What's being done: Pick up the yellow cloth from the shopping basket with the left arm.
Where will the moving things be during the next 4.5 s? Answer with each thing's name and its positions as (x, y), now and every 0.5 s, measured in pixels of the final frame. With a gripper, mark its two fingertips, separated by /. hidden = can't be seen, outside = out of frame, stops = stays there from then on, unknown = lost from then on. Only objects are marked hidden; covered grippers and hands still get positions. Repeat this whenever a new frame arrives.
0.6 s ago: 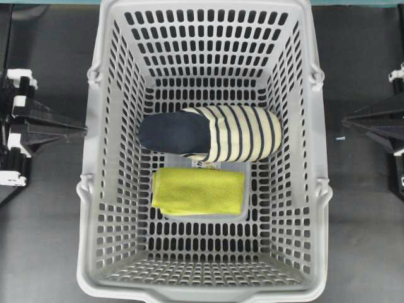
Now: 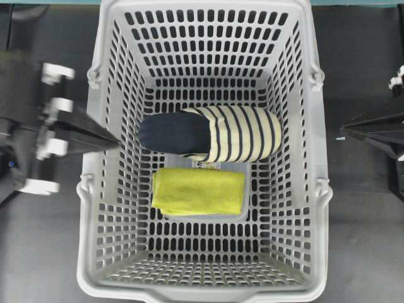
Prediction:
yellow cloth: (198, 191) (198, 191) (198, 191) (198, 191) (198, 191) (198, 191) (197, 190) (199, 183) (202, 177) (203, 172)
left gripper: (121, 142)/(120, 146) (144, 152)/(143, 169) (167, 161)/(165, 192) (190, 170)/(188, 215) (191, 167)/(189, 217) (190, 177)/(188, 203) (189, 183)/(188, 190) (189, 173)/(188, 180) (189, 163)/(188, 170) (189, 155)/(189, 162)
right gripper: (341, 127)/(341, 130) (343, 120)/(345, 136) (346, 113)/(350, 141) (348, 107)/(354, 147) stops

